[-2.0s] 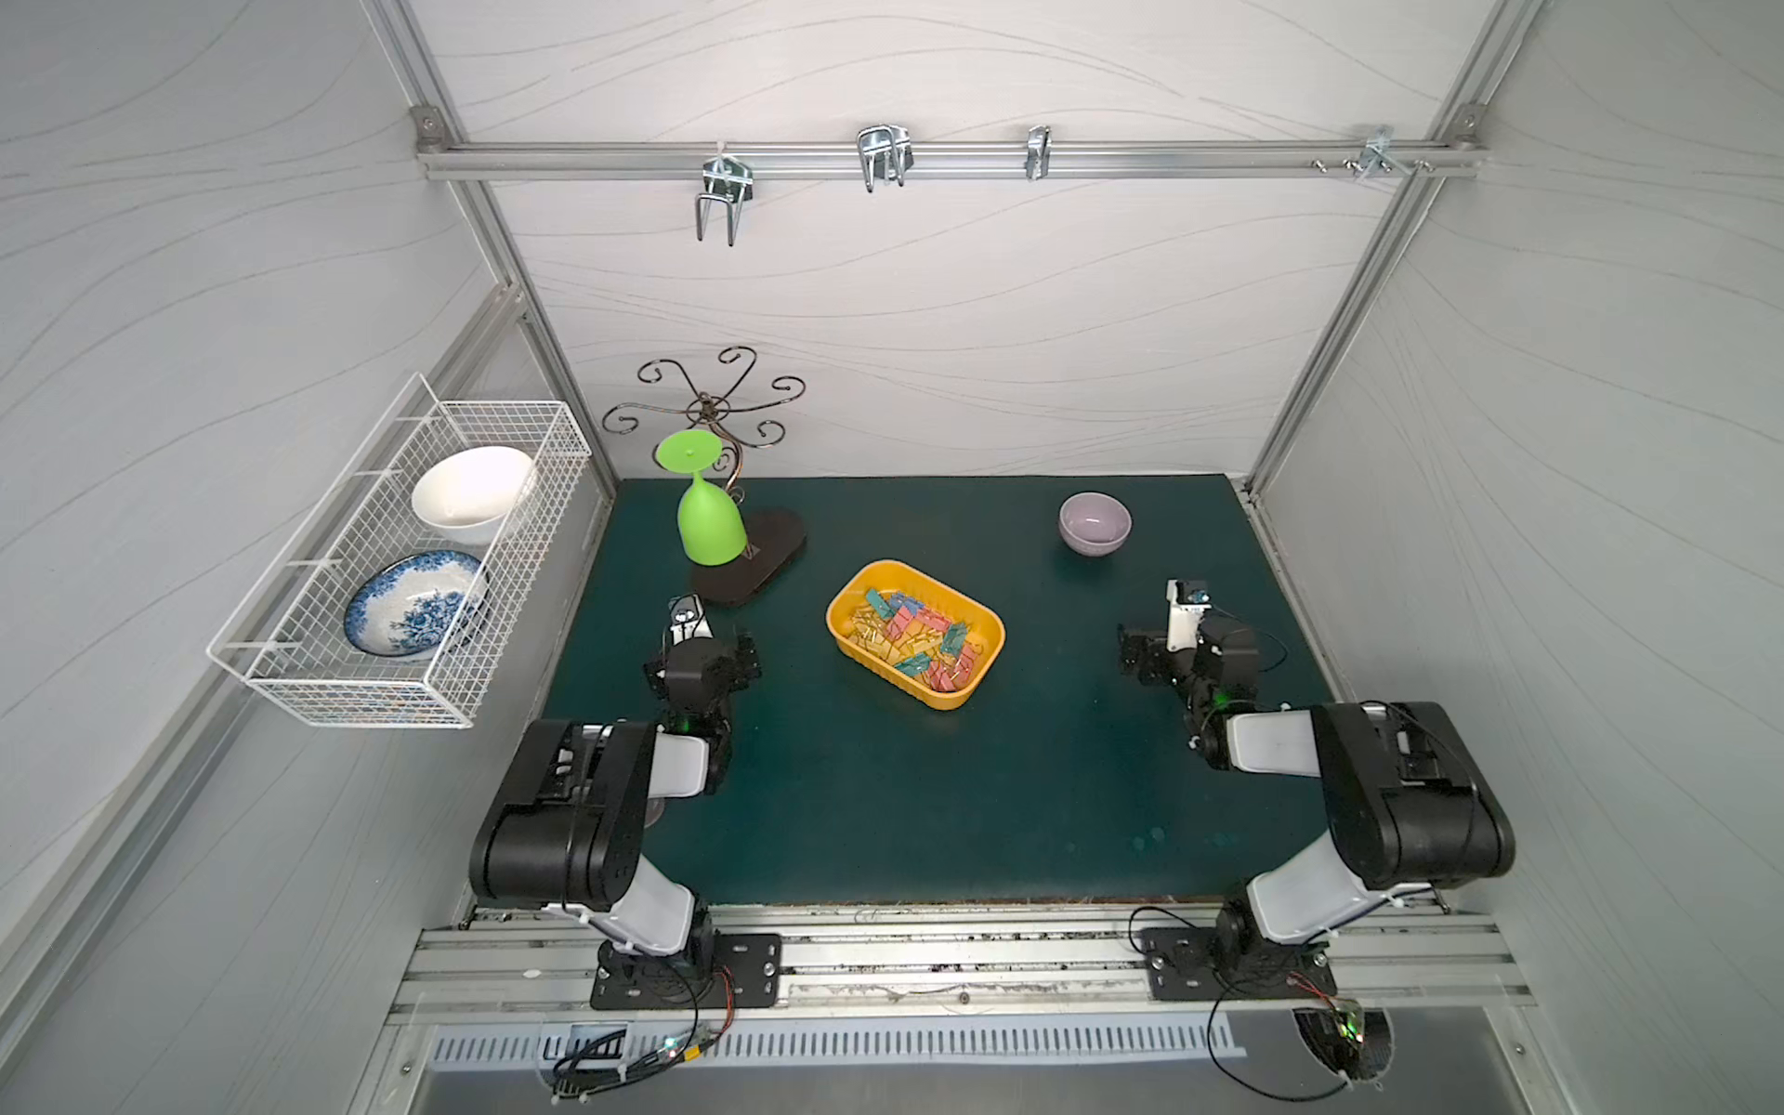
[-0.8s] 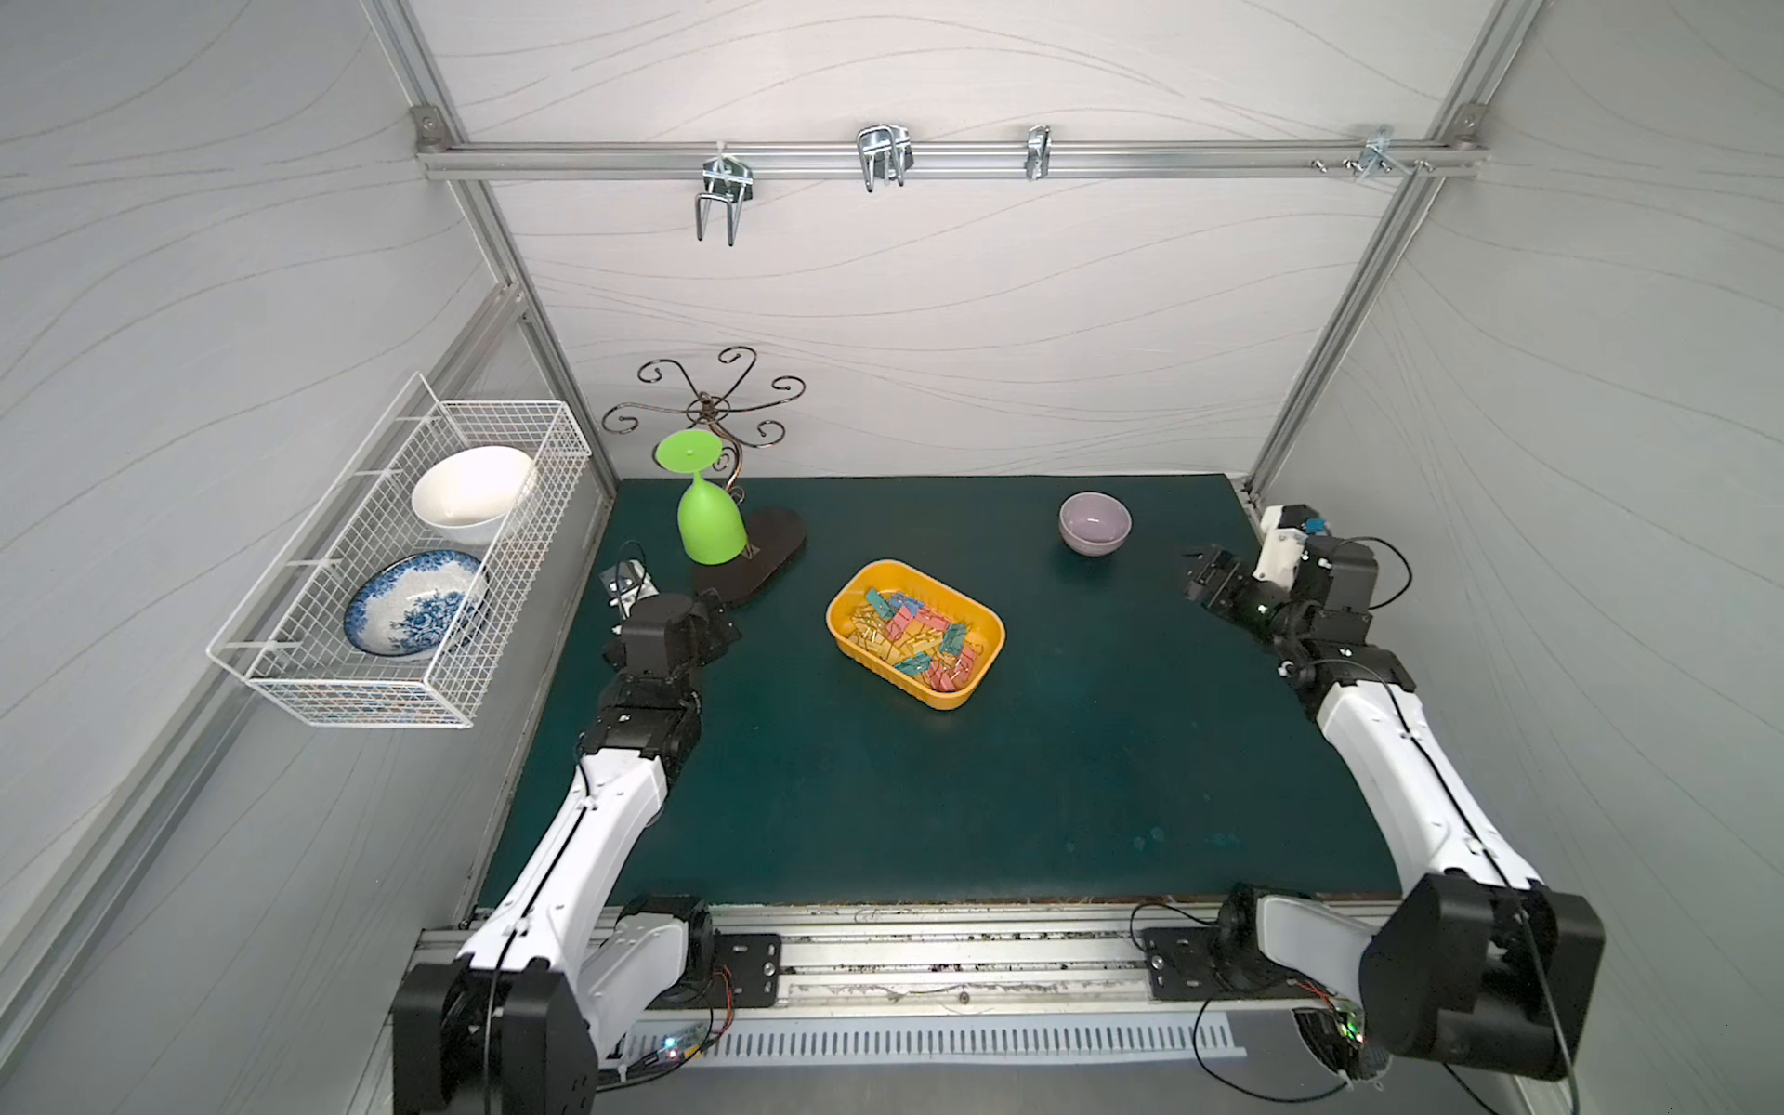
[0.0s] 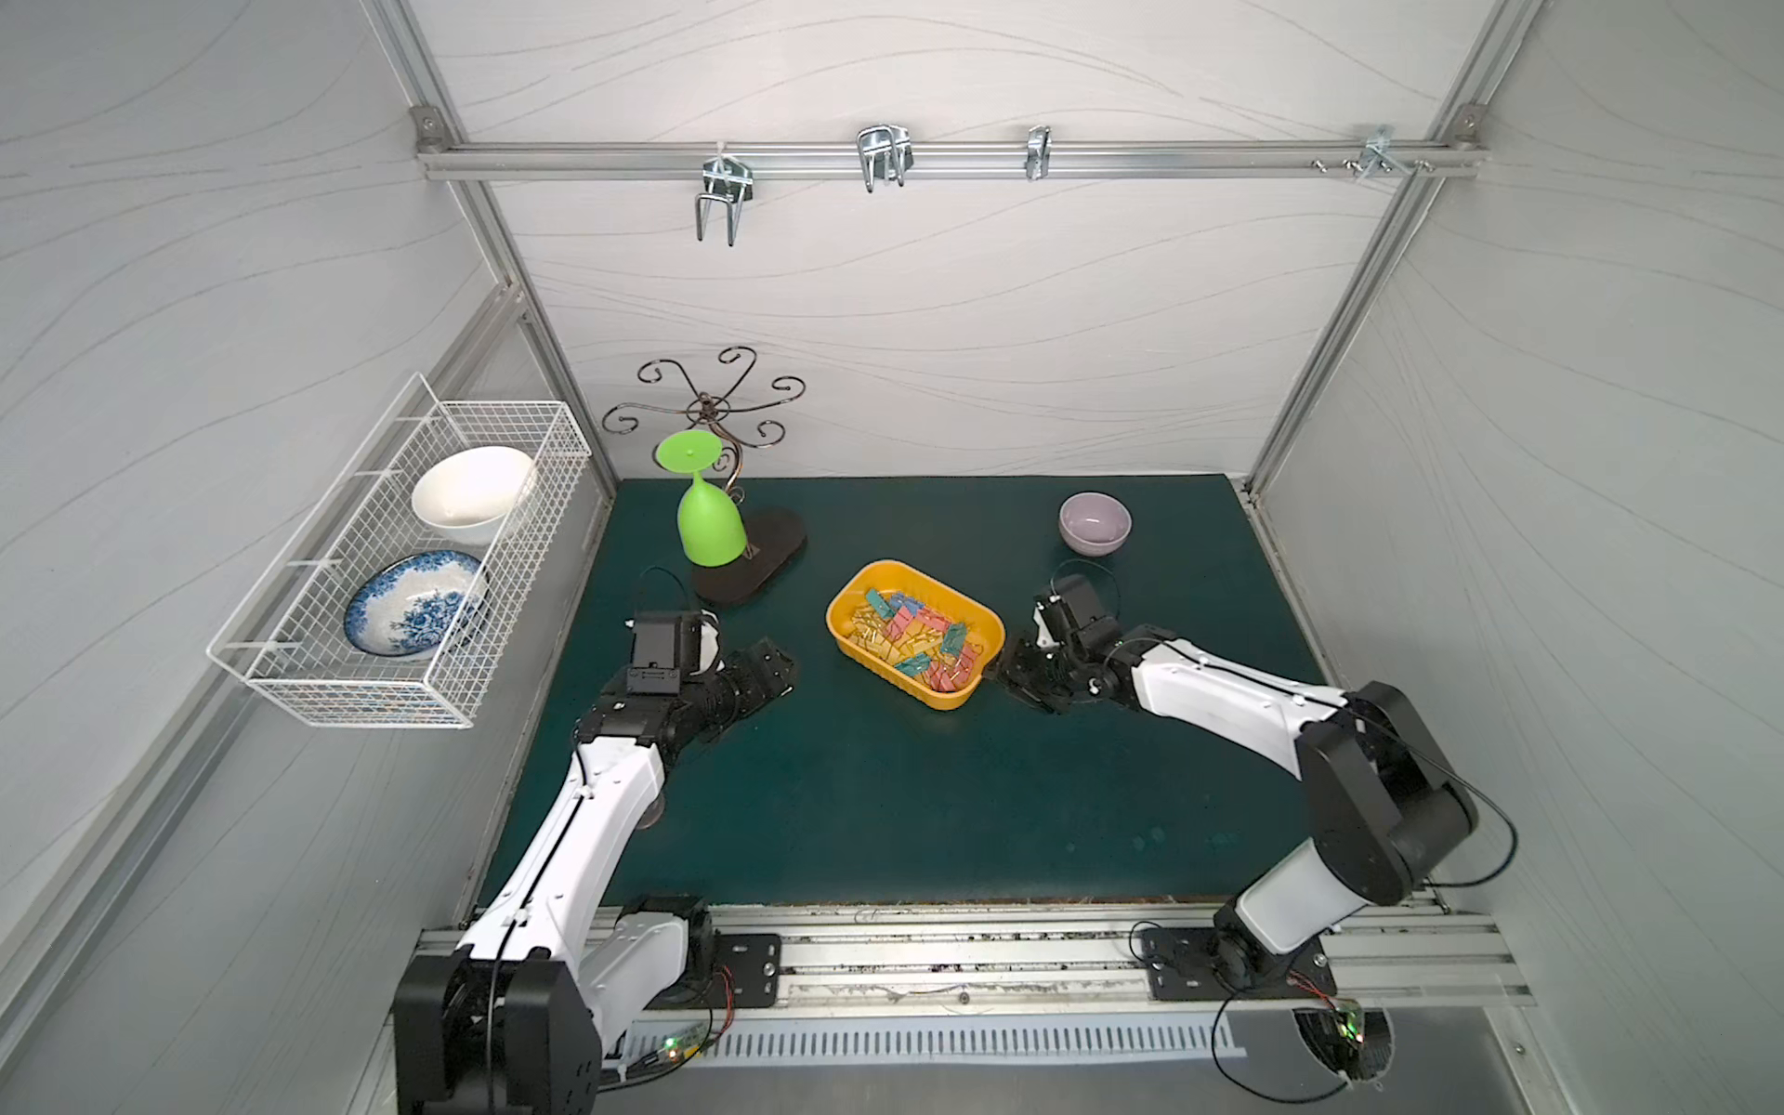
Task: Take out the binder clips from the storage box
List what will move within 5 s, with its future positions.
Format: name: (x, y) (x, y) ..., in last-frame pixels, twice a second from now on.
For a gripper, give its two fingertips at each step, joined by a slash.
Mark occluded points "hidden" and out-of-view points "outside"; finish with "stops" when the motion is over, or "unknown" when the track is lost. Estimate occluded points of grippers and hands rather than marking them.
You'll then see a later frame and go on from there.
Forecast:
yellow storage box: (914, 633) (914, 633) (940, 644) (923, 654) (915, 677) stops
teal binder clip: (953, 638) (953, 638) (977, 643) (950, 639) (939, 657) (944, 661) (947, 661) (951, 661) (952, 658) (972, 647) (1036, 635)
left gripper: (772, 647)/(792, 680) (780, 644)/(797, 677) (801, 642)/(816, 673) (835, 643)/(846, 667) (843, 638)/(851, 661) (849, 634)/(858, 656) (859, 622)/(871, 643) (864, 614)/(878, 634) (849, 619)/(862, 641) (852, 632)/(862, 656) (886, 643)/(893, 675)
right gripper: (1009, 658)/(1006, 677) (987, 647)/(984, 666) (1024, 644)/(1021, 664) (1012, 635)/(1009, 649) (1002, 644)/(1000, 659) (1000, 642)/(999, 658) (979, 637)/(981, 650) (961, 633)/(967, 644) (961, 631)/(967, 642) (980, 623)/(988, 632) (1045, 618)/(1051, 631)

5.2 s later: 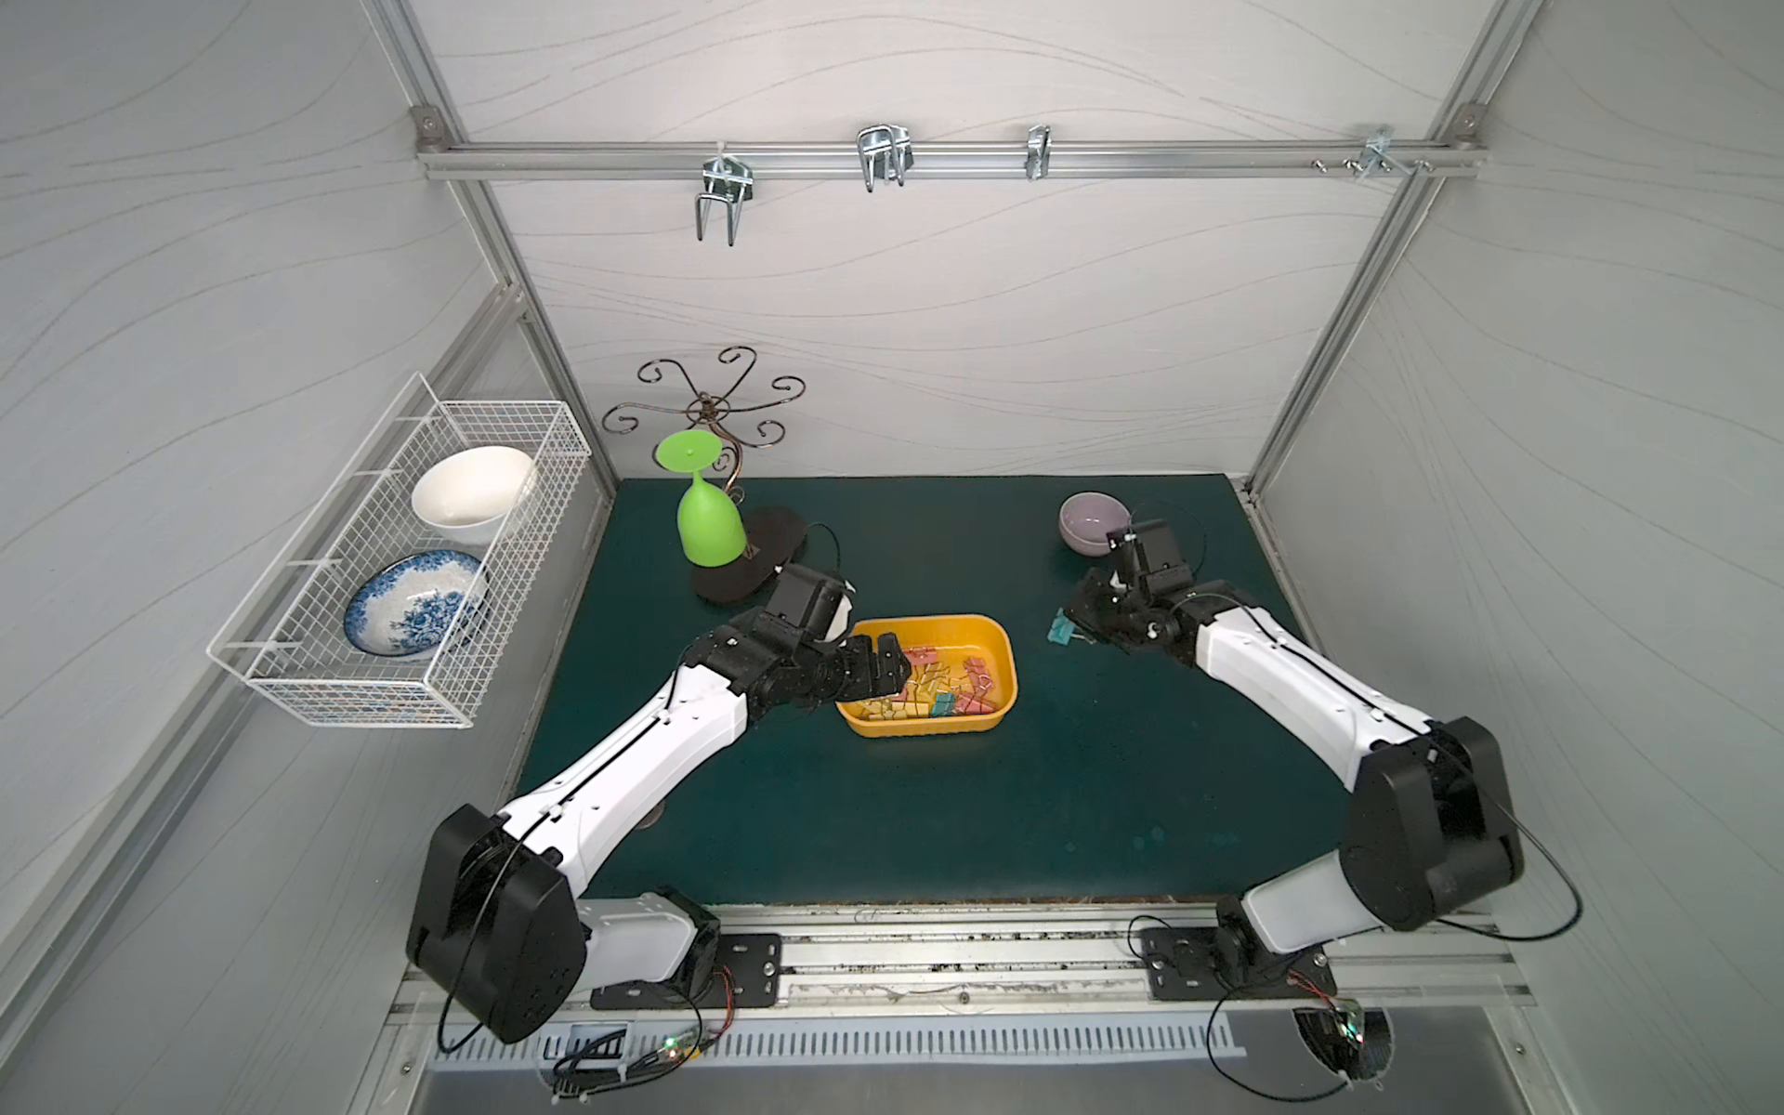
pink binder clip: (973, 666) (973, 666) (973, 666) (973, 666) (973, 666) (973, 666) (973, 666) (978, 663) (1033, 646) (1087, 628) (1096, 640)
left gripper: (900, 647)/(906, 683) (900, 652)/(906, 694) (896, 653)/(900, 695) (891, 654)/(895, 696) (886, 655)/(889, 697) (876, 654)/(880, 696) (866, 653)/(871, 694) (864, 655)/(870, 694) (891, 650)/(895, 690) (917, 645)/(920, 686) (981, 639)/(977, 683)
right gripper: (1070, 616)/(1076, 630) (1051, 647)/(1070, 672) (1022, 648)/(1039, 670) (993, 649)/(1007, 668) (964, 649)/(976, 666) (954, 655)/(972, 666) (944, 660)/(968, 666) (956, 658)/(981, 652) (1028, 640)/(1045, 645) (1101, 622)/(1108, 637) (1106, 632)/(1114, 651)

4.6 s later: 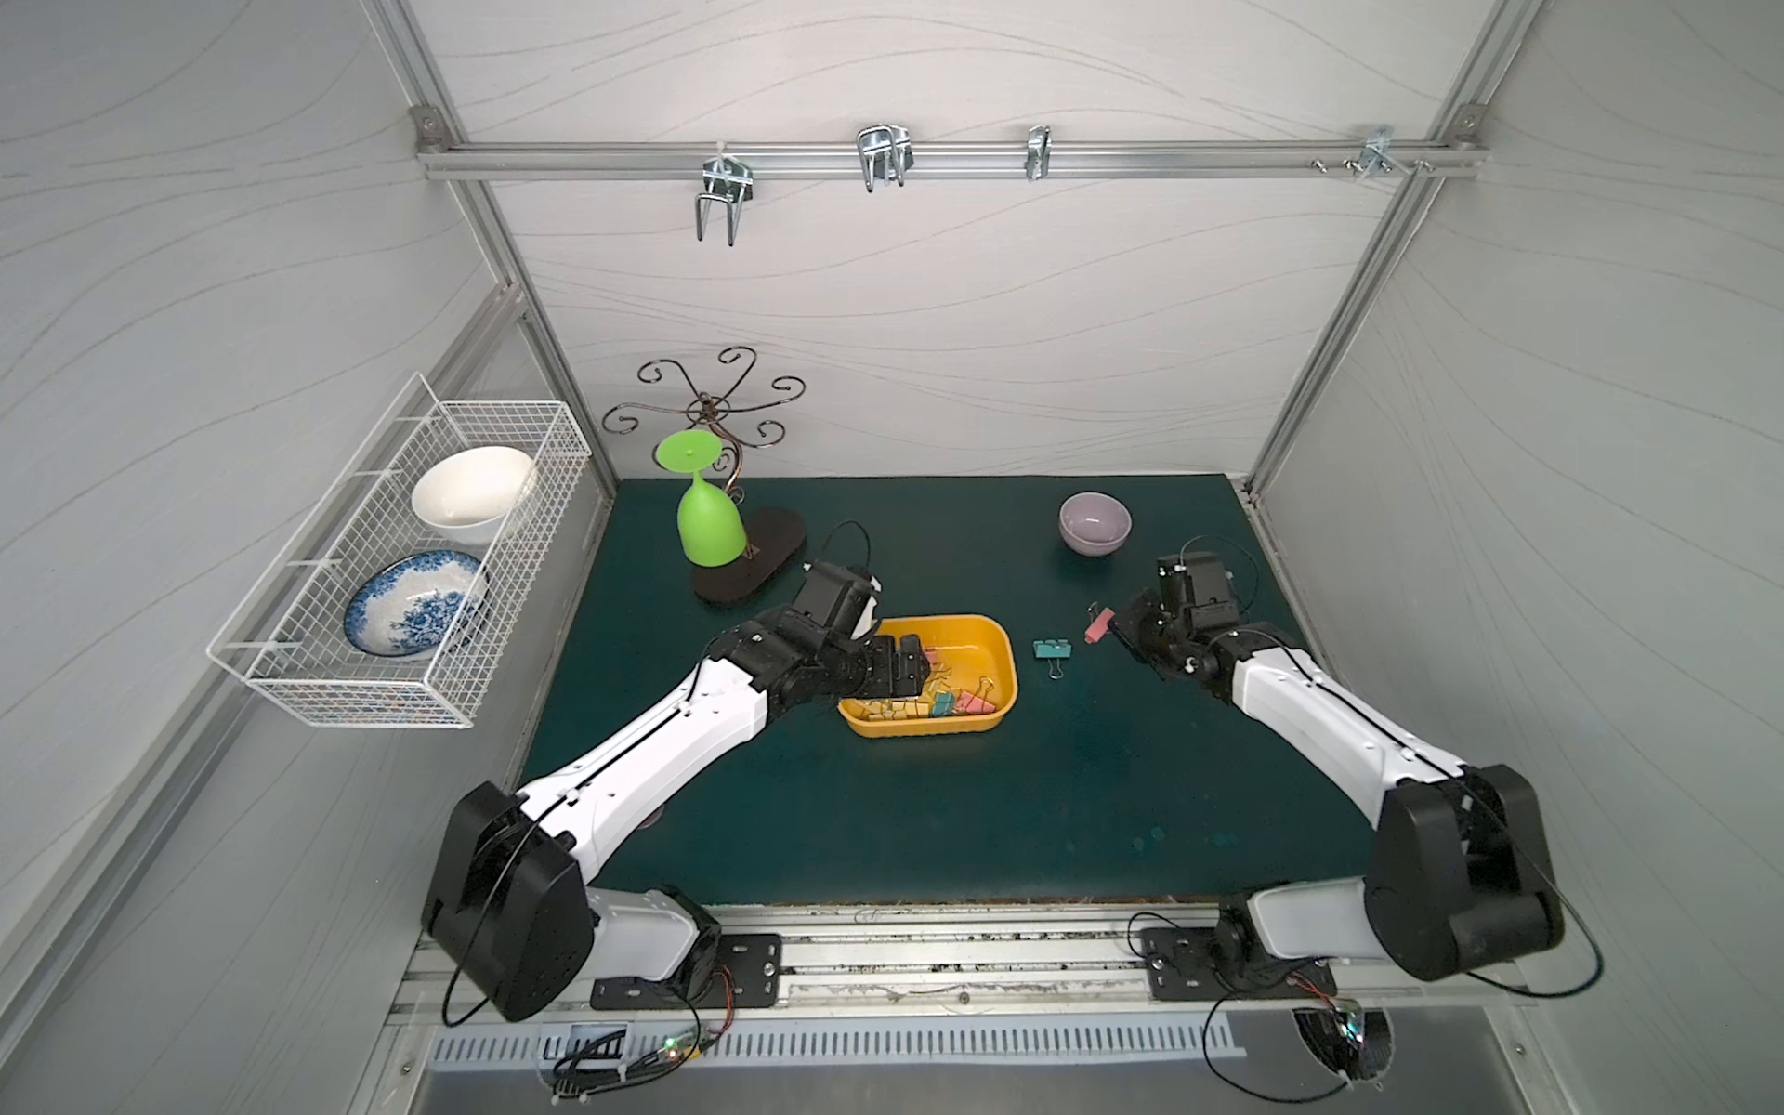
left gripper: (923, 644)/(926, 686) (995, 638)/(990, 683) (987, 644)/(981, 691) (985, 644)/(979, 693) (981, 645)/(975, 696) (977, 647)/(971, 697) (974, 647)/(968, 697) (969, 652)/(962, 702) (961, 654)/(953, 704) (951, 653)/(943, 703) (932, 653)/(926, 702)
right gripper: (1115, 619)/(1121, 636) (1104, 636)/(1112, 655) (1084, 641)/(1098, 669) (1086, 645)/(1100, 671) (1095, 648)/(1110, 673) (1117, 638)/(1137, 670) (1112, 633)/(1129, 665) (1089, 631)/(1105, 658) (1086, 627)/(1106, 659) (1094, 627)/(1118, 665) (1067, 633)/(1090, 670)

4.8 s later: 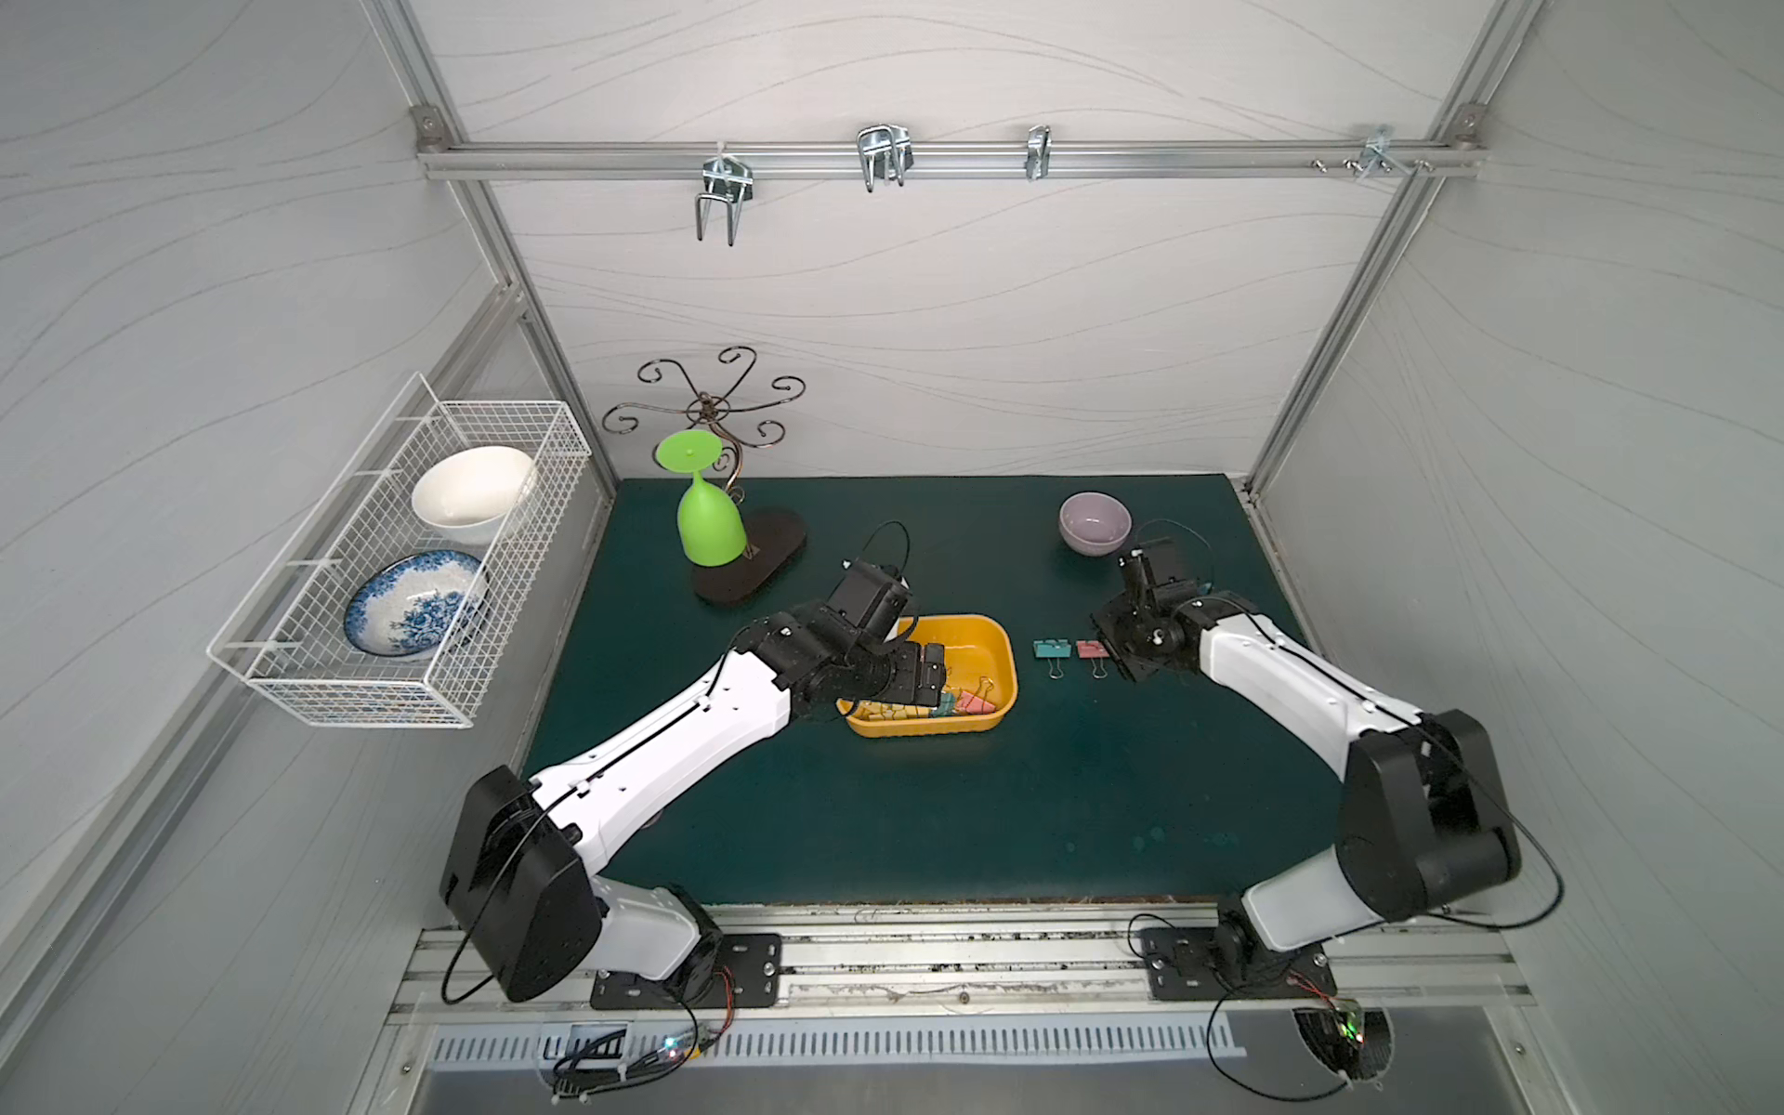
pink binder clip: (970, 702) (970, 702) (970, 702) (970, 702) (970, 702) (965, 702) (964, 702) (972, 689) hidden hidden (1143, 655)
left gripper: (945, 652)/(937, 702) (912, 654)/(911, 702) (890, 656)/(893, 703) (886, 658)/(889, 705) (886, 658)/(889, 705) (886, 658)/(889, 705) (886, 658)/(889, 705) (886, 658)/(889, 705) (882, 653)/(883, 702) (873, 653)/(873, 703) (865, 658)/(865, 708)
right gripper: (1098, 627)/(1126, 669) (1020, 643)/(1036, 671) (970, 656)/(980, 676) (964, 666)/(976, 686) (967, 663)/(978, 683) (962, 666)/(970, 686) (959, 671)/(967, 691) (967, 659)/(975, 673) (1033, 625)/(1048, 638) (1106, 621)/(1126, 635) (1146, 645)/(1167, 662)

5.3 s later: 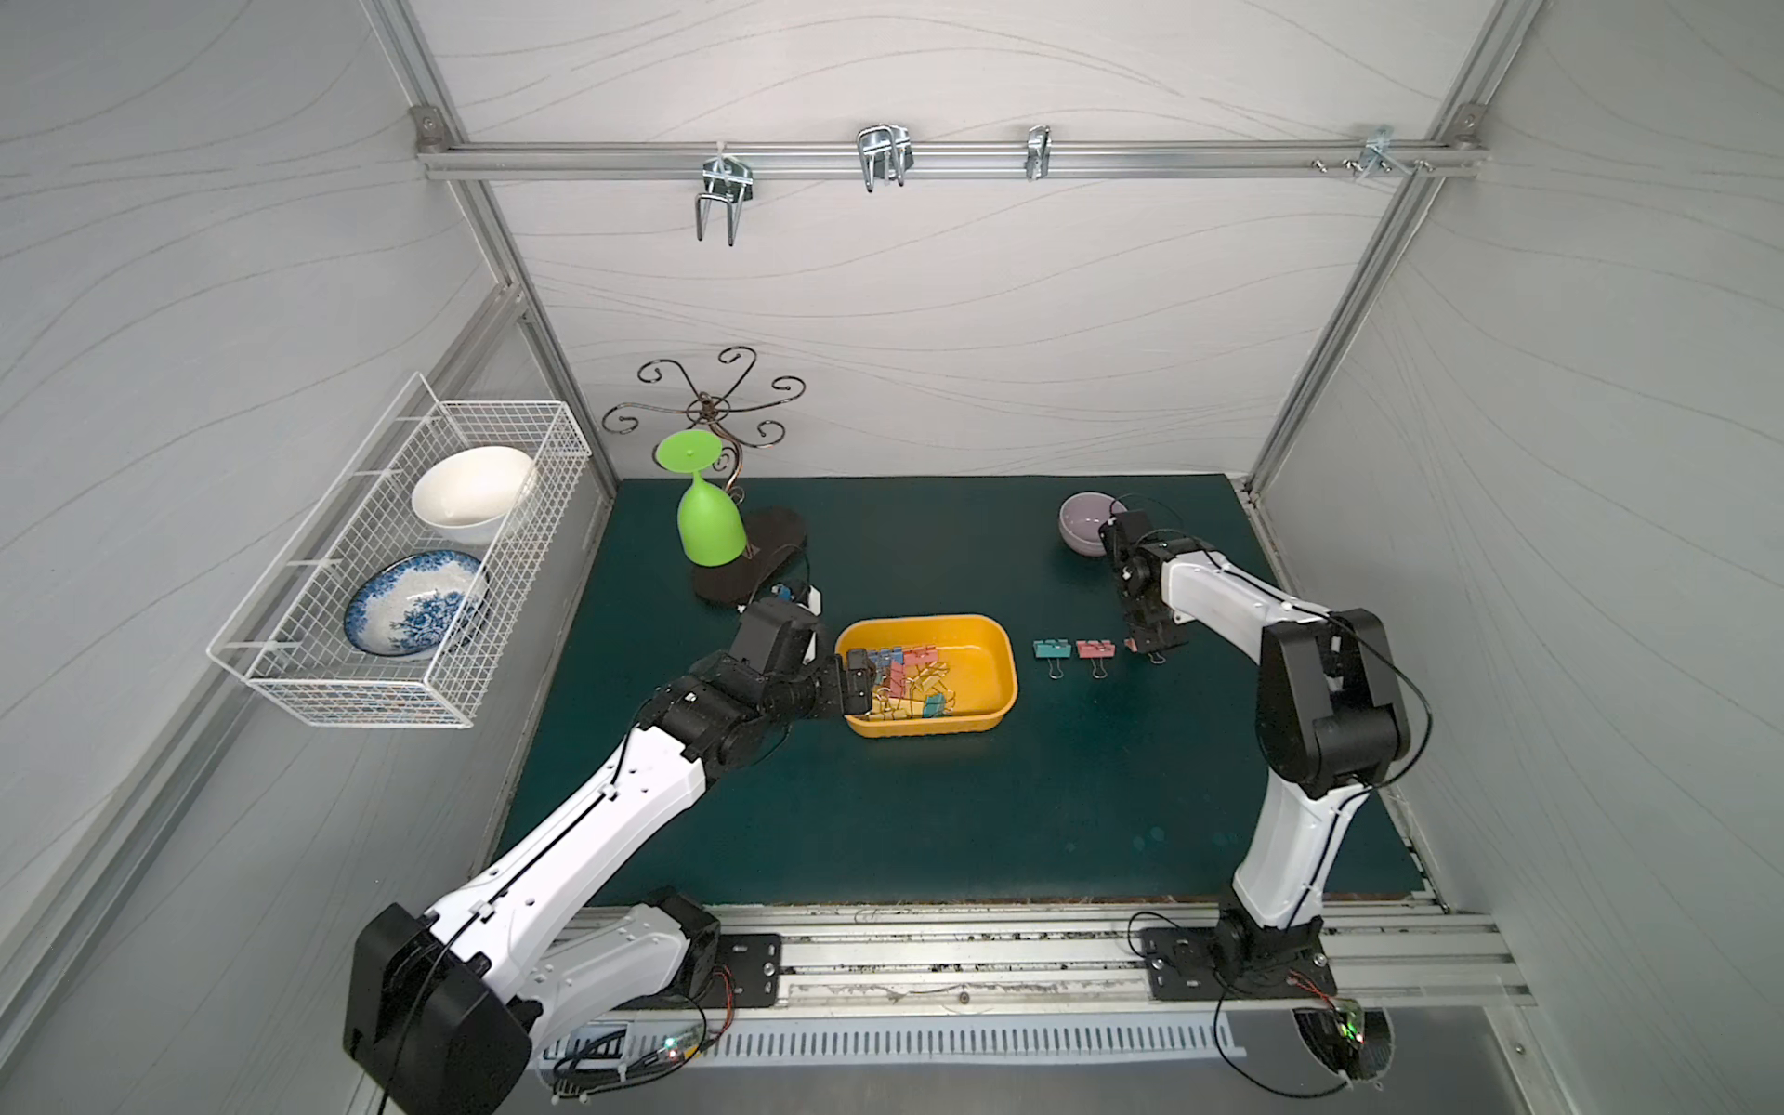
yellow binder clip: (942, 683) (942, 683) (942, 683) (942, 683) (942, 683) (942, 683) (942, 683) (942, 683) (938, 681) (945, 671) (1016, 641)
left gripper: (867, 658)/(867, 708) (864, 655)/(864, 705) (862, 657)/(862, 707) (863, 658)/(863, 708) (865, 659)/(864, 709) (867, 661)/(864, 712) (870, 661)/(869, 709) (884, 651)/(888, 692) (875, 643)/(883, 684) (875, 646)/(883, 685) (915, 664)/(917, 705)
right gripper: (1134, 641)/(1154, 652) (1134, 641)/(1154, 652) (1134, 643)/(1154, 656) (1132, 647)/(1152, 662) (1128, 651)/(1149, 666) (1128, 652)/(1151, 673) (1099, 651)/(1120, 681) (975, 654)/(984, 676) (939, 662)/(947, 677) (952, 655)/(961, 668) (1025, 639)/(1031, 654)

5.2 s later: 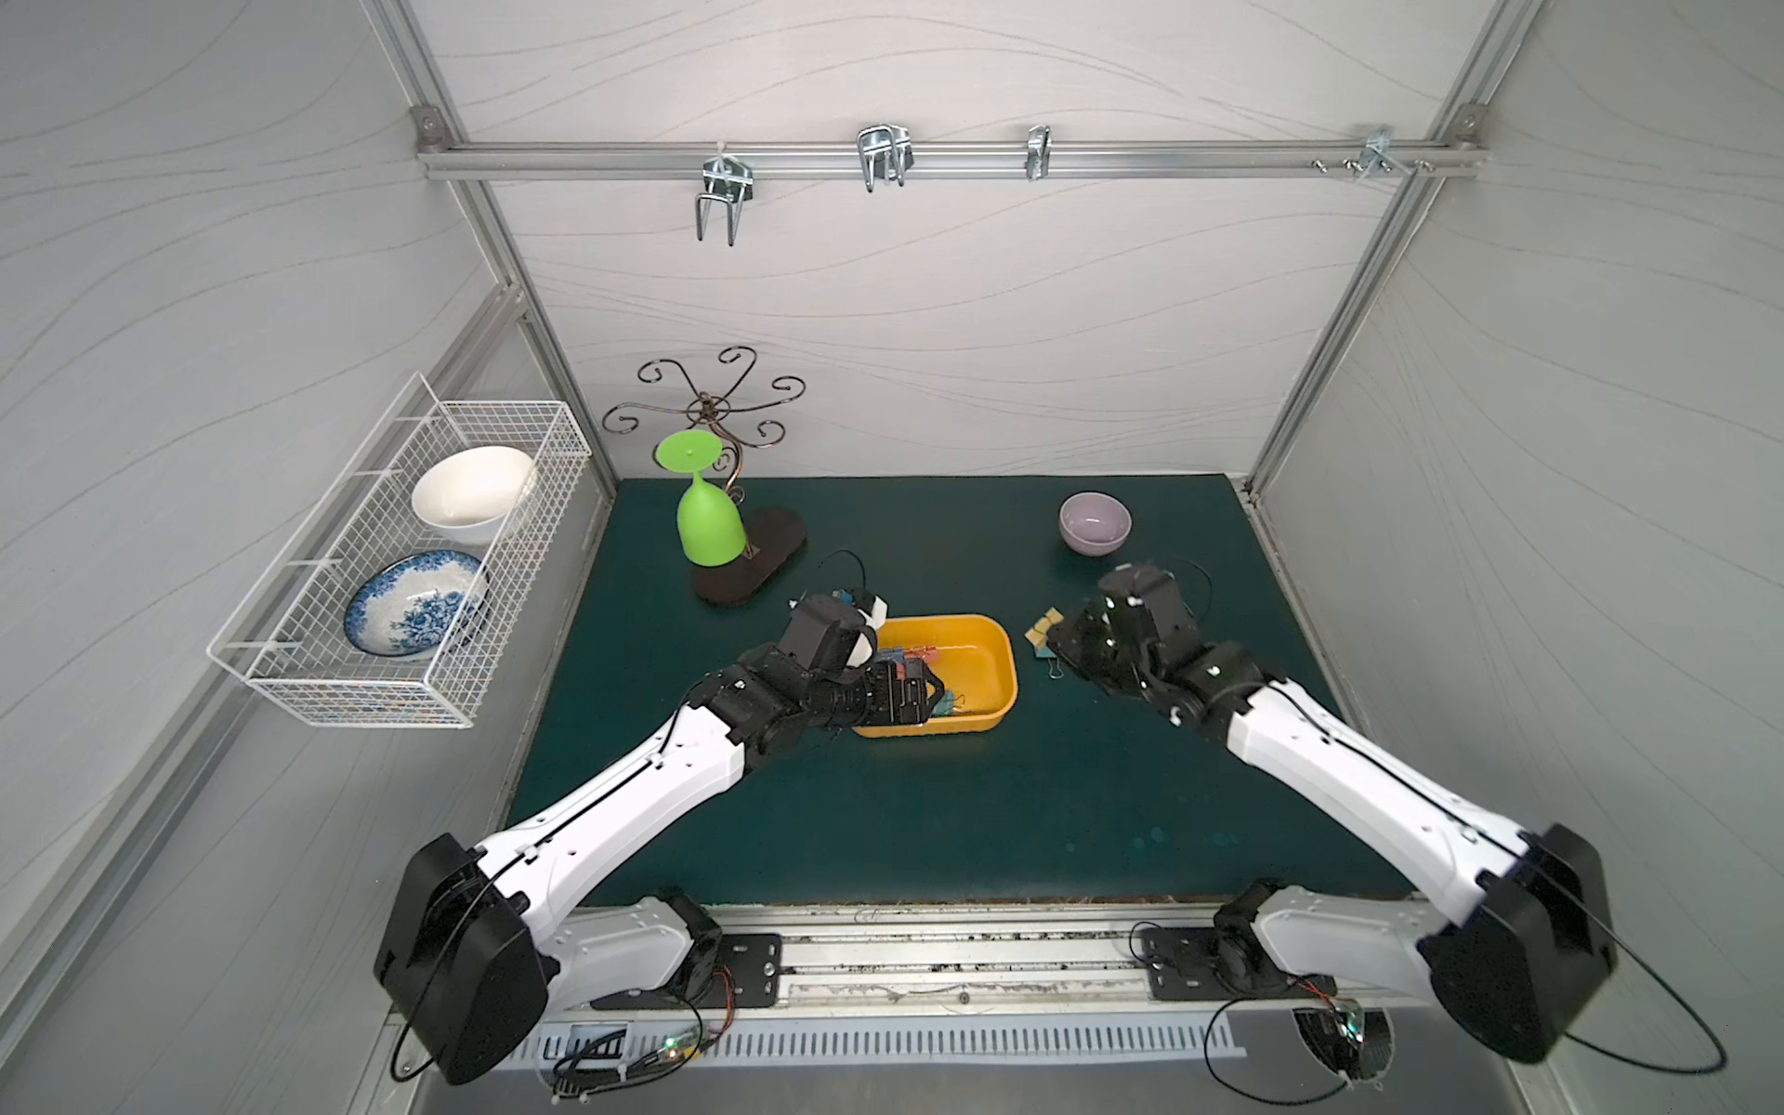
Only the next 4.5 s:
yellow binder clip: (1045, 630) (1054, 670) (1062, 706) stops
left gripper: (931, 672)/(931, 714) (948, 682)/(943, 729) (962, 691)/(953, 742) (960, 693)/(952, 743) (959, 694)/(951, 744) (944, 686)/(939, 733) (920, 672)/(919, 715) (900, 661)/(903, 700) stops
right gripper: (1054, 633)/(1059, 649) (1060, 667)/(1070, 694) (1065, 697)/(1080, 734) (1070, 701)/(1085, 738) (1074, 704)/(1091, 743) (1044, 696)/(1059, 732) (990, 681)/(1003, 713) (946, 669)/(957, 697) stops

